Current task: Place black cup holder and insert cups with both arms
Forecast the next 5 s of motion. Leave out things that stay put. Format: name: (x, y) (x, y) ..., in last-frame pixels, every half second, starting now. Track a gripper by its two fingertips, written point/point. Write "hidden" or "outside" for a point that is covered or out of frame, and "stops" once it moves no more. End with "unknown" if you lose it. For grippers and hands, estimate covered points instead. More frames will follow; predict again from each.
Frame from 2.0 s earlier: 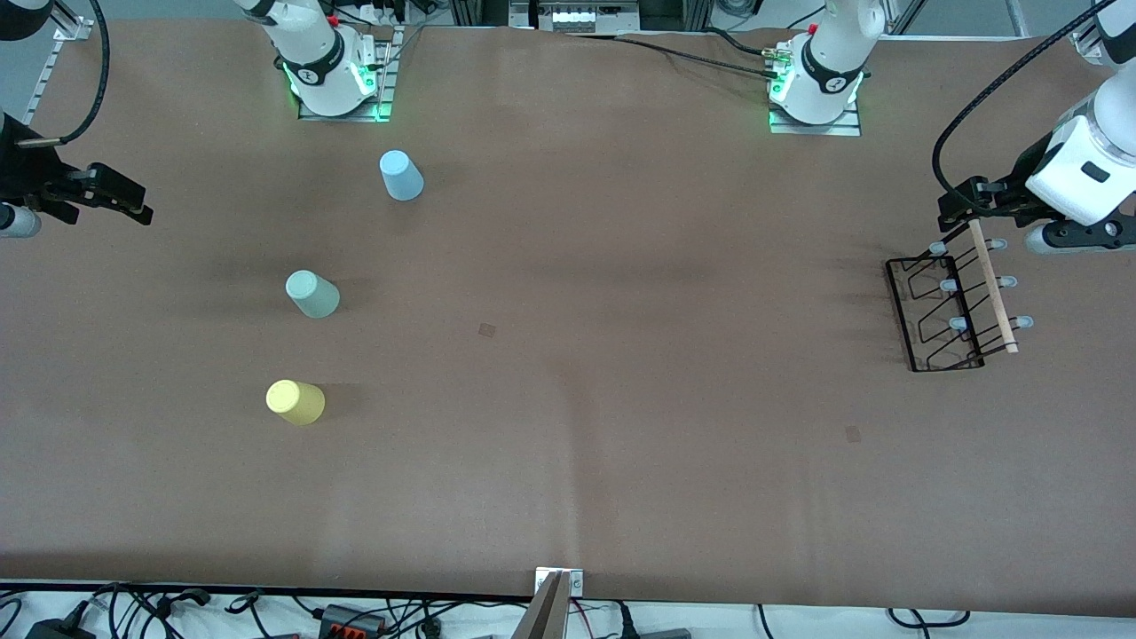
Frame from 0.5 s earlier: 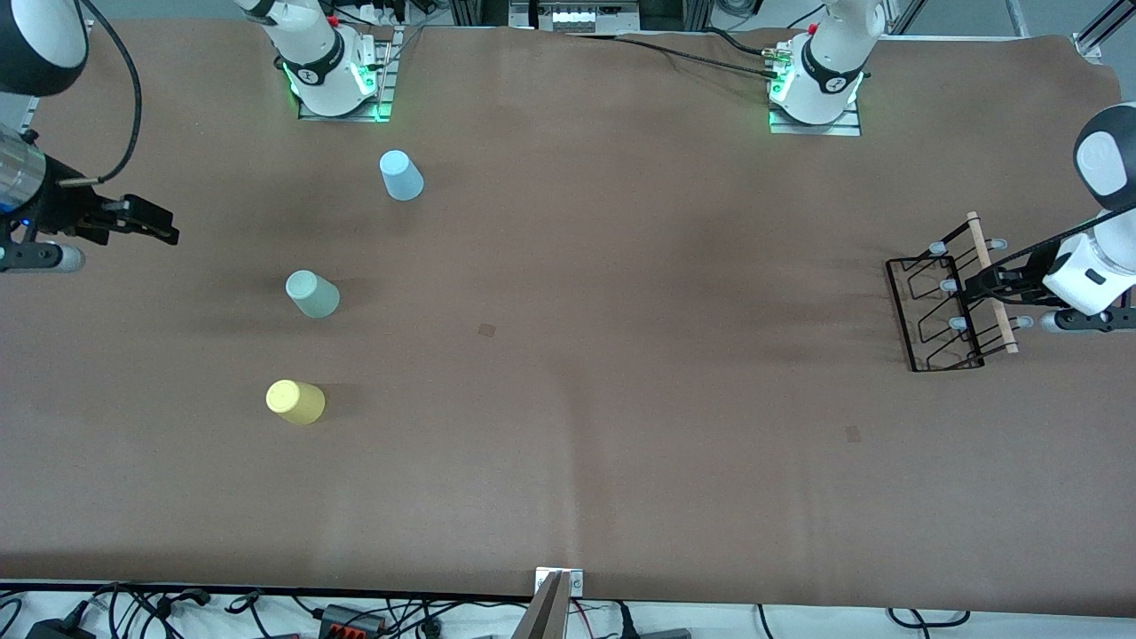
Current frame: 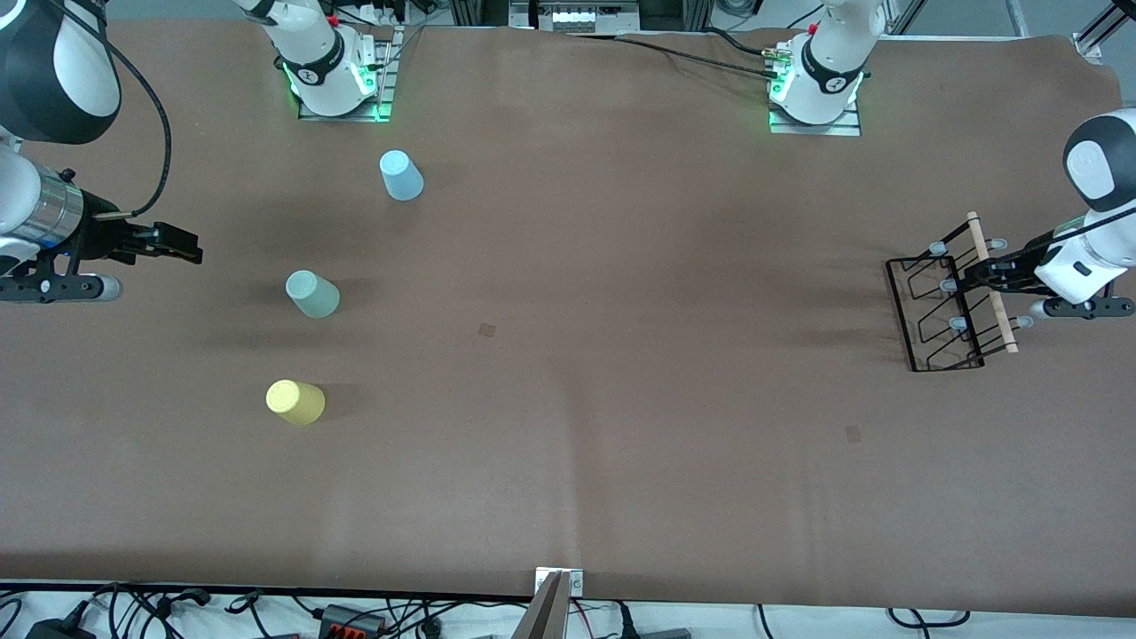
black wire cup holder with wooden handle: (951, 304) (951, 304) (951, 304) (950, 299) (896, 283) (767, 258) (669, 245) (599, 254) (578, 255) (574, 263) (570, 270)
robot's left gripper: (965, 287)/(1009, 286) (961, 285)/(993, 285) (976, 283)/(988, 283) (977, 281)/(985, 281) (930, 270)/(939, 271) (781, 239)/(791, 239) (678, 229)/(687, 230) (599, 235)/(608, 236) (569, 237)/(578, 238) (563, 247)/(571, 248) (561, 249)/(570, 250)
robot's right gripper: (135, 258)/(196, 258) (147, 264)/(208, 262) (182, 273)/(241, 269) (220, 287)/(274, 282) (246, 292)/(296, 288) (258, 290)/(306, 288) (268, 291)/(314, 292) (273, 293)/(319, 295) (276, 285)/(321, 287) stops

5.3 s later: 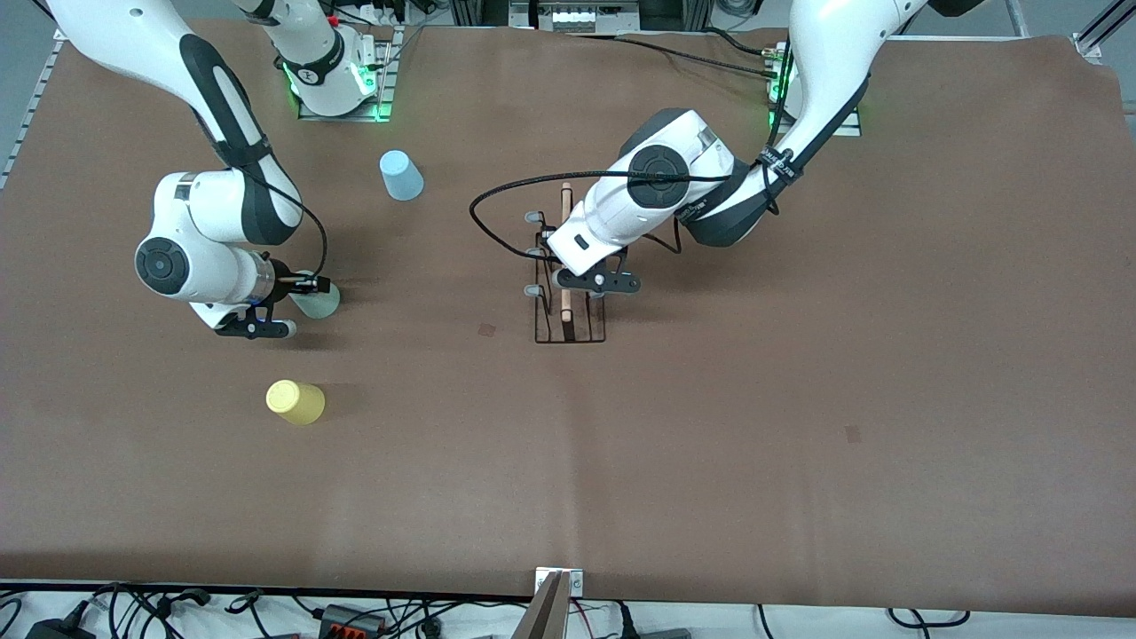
pale green cup: (312, 293) (306, 299) (312, 302) (394, 261) (458, 229) hidden hidden hidden hidden hidden (543, 218)
robot's left gripper: (561, 251)/(571, 252) (553, 251)/(573, 253) (589, 258)/(618, 259) (652, 263)/(695, 261) (751, 263)/(812, 264) (900, 237)/(968, 234) (926, 224)/(994, 220) (922, 215)/(991, 212) stops
robot's right gripper: (289, 286)/(322, 288) (283, 292)/(314, 293) (284, 292)/(320, 289) (357, 265)/(395, 259) (442, 214)/(479, 203) (481, 197)/(517, 184) (498, 207)/(533, 194) (503, 209)/(537, 196) stops

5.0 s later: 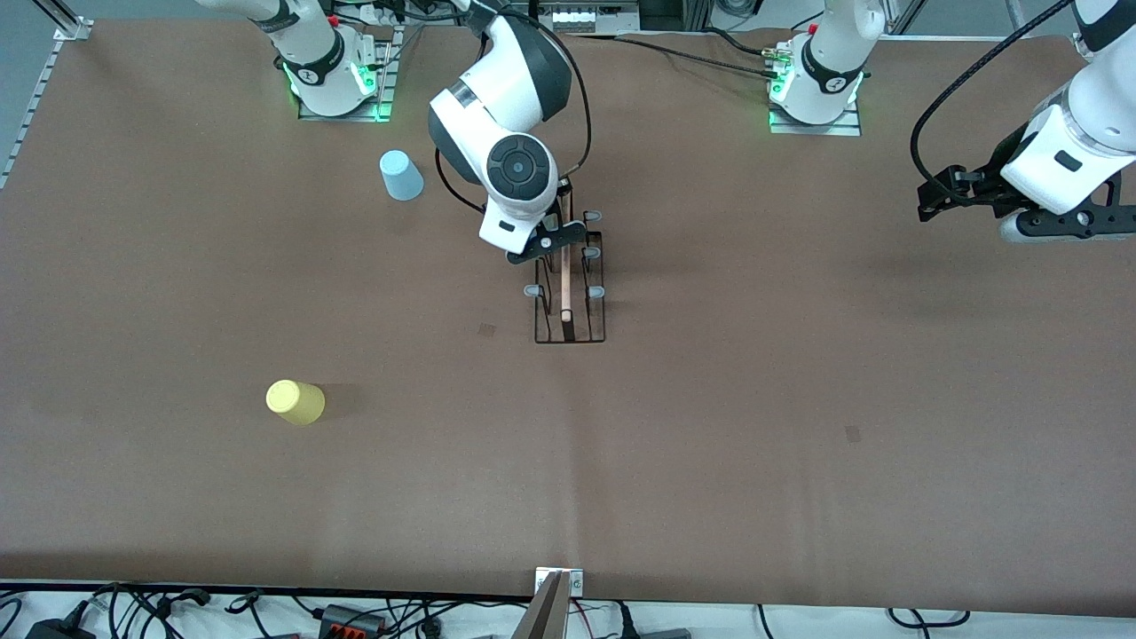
robot's right gripper: (511, 212)/(544, 200) (513, 215)/(544, 203) (512, 219)/(544, 207) (504, 223)/(549, 207) (504, 220)/(553, 204) (453, 249)/(509, 244) (316, 314)/(372, 325) (268, 365)/(322, 374) (267, 390)/(318, 389) (257, 403)/(308, 400) (246, 403)/(296, 400)

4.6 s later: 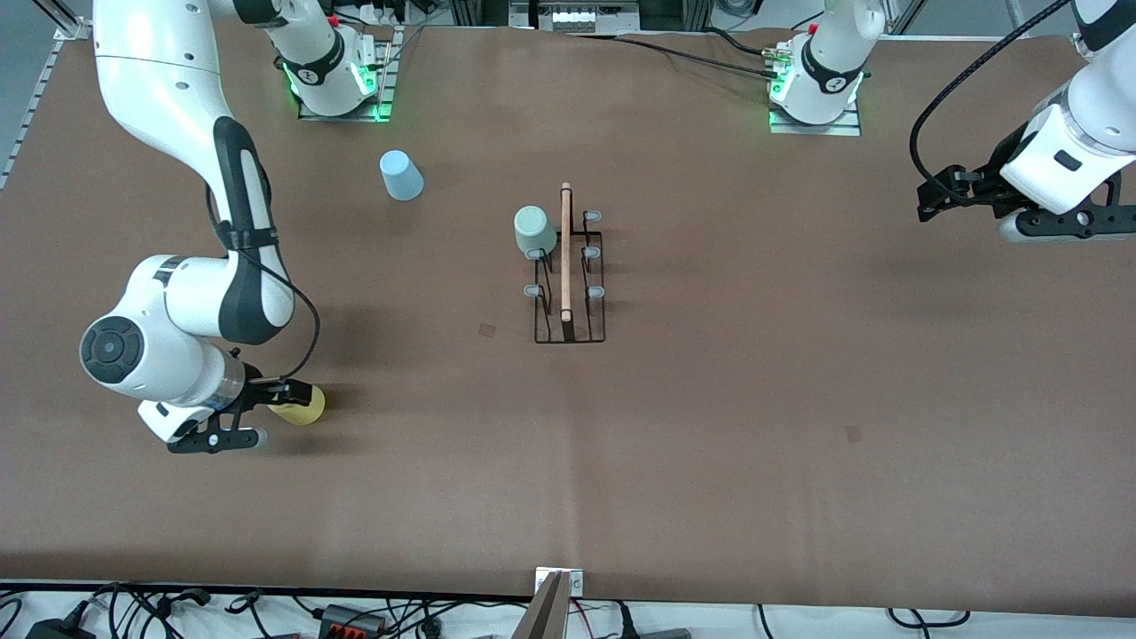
yellow cup: (295, 401) (295, 401) (295, 401) (295, 401) (296, 399) (304, 392) (339, 377) (440, 343) (482, 323) (524, 304) (530, 303)
robot's right gripper: (251, 403)/(302, 400) (248, 402)/(299, 400) (256, 400)/(305, 397) (258, 400)/(307, 396) (269, 401)/(303, 398) (276, 391)/(310, 387) (301, 377)/(340, 370) (411, 336)/(451, 332) (478, 302)/(517, 300) (498, 295)/(536, 293) (505, 293)/(541, 291)

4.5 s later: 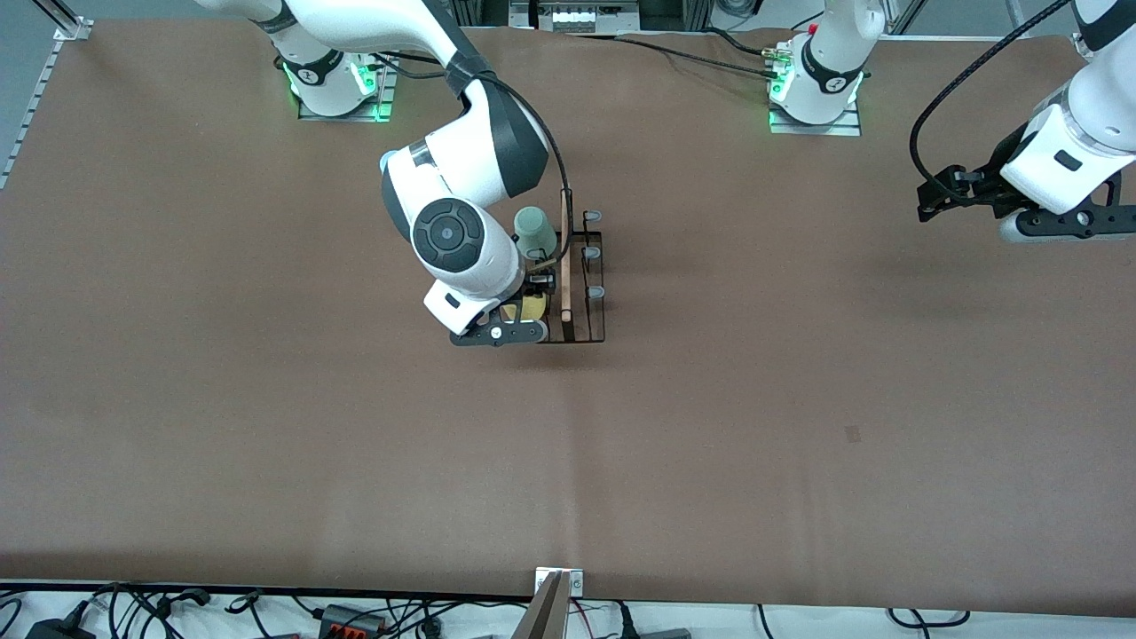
robot's right gripper: (498, 295)/(536, 293) (505, 293)/(541, 291) (505, 296)/(542, 293) (513, 297)/(549, 294) (514, 298)/(549, 296) (511, 297)/(555, 294) (505, 299)/(557, 295) (462, 304)/(520, 304) (375, 313)/(436, 322) (326, 327)/(385, 341) (198, 343)/(260, 352)

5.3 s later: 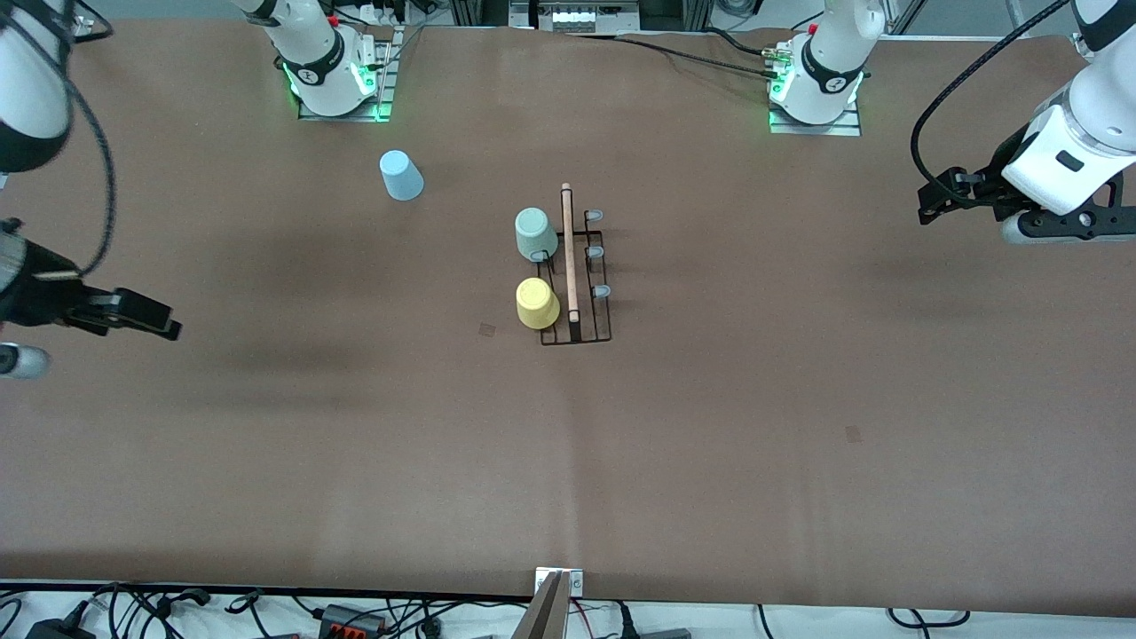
robot's right gripper: (110, 328)/(174, 333) (70, 307)/(139, 310) (65, 295)/(134, 299) (82, 254)/(149, 256) (98, 234)/(162, 236) (89, 219)/(155, 220) (91, 220)/(158, 221) (92, 220)/(158, 221) (92, 220)/(159, 221) (90, 217)/(157, 219) (90, 211)/(156, 214)

